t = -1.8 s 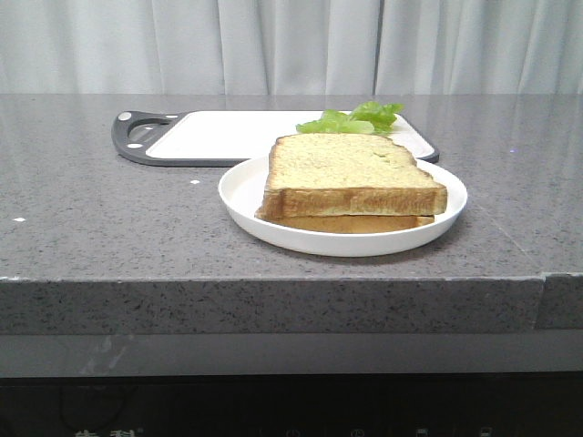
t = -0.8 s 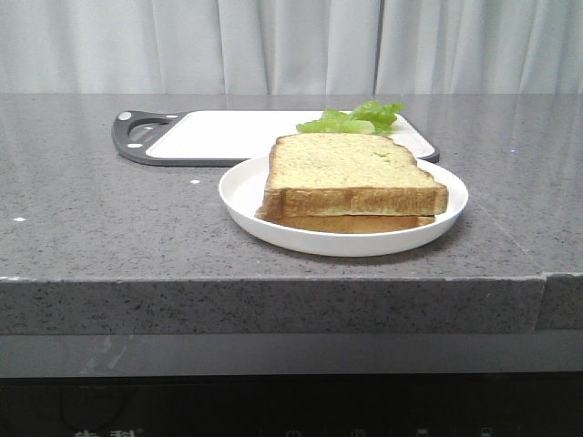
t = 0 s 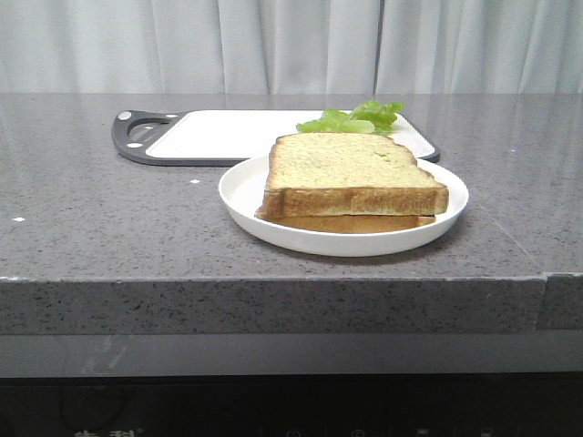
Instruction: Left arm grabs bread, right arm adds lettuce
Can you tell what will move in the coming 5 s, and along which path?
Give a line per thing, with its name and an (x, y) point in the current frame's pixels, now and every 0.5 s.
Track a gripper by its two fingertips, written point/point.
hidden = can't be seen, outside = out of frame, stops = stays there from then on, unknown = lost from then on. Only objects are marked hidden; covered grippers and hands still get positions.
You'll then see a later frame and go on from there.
slice of bread: (351, 174) (351, 174) (351, 174) (351, 174) (351, 173) (349, 170) (269, 85) (131, 53) (74, 65) stops
robot's left gripper: outside outside (184, 99)/(232, 78) (264, 156)/(311, 135) (275, 177)/(313, 160) (293, 169)/(298, 167) (238, 40)/(243, 36) outside outside stops
robot's right gripper: outside outside outside outside outside outside outside outside (501, 36)/(553, 54) (400, 75)/(437, 95) (366, 103)/(397, 122)

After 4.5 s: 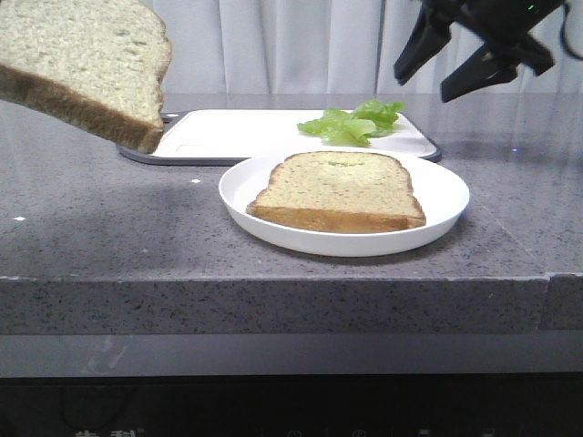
slice of bread: (74, 66) (74, 66) (75, 66) (72, 68) (69, 72) (69, 71) (69, 69) (82, 61) (197, 46) (308, 82) (336, 127)
green lettuce leaf: (352, 124) (348, 119) (345, 114) (374, 56) (328, 44) (329, 96) (330, 149) (333, 163) (333, 164) (332, 166) (332, 171)
robot's left gripper: outside outside outside outside outside outside outside outside outside (262, 45)/(264, 41) (278, 114)/(280, 109)
robot's right gripper: (401, 74)/(438, 94) (367, 103)/(398, 122) (368, 110)/(371, 112) (384, 12)/(386, 14) outside (346, 31)/(347, 35) (367, 124)/(371, 132) (429, 77)/(457, 120) outside outside outside

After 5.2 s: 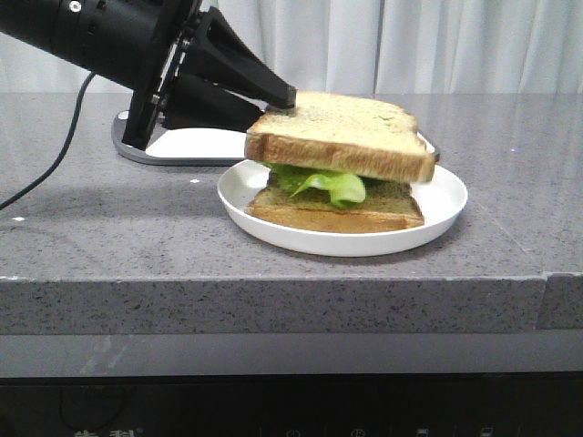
robot's left gripper: (272, 123)/(287, 96) (159, 78)/(189, 50) outside outside stops

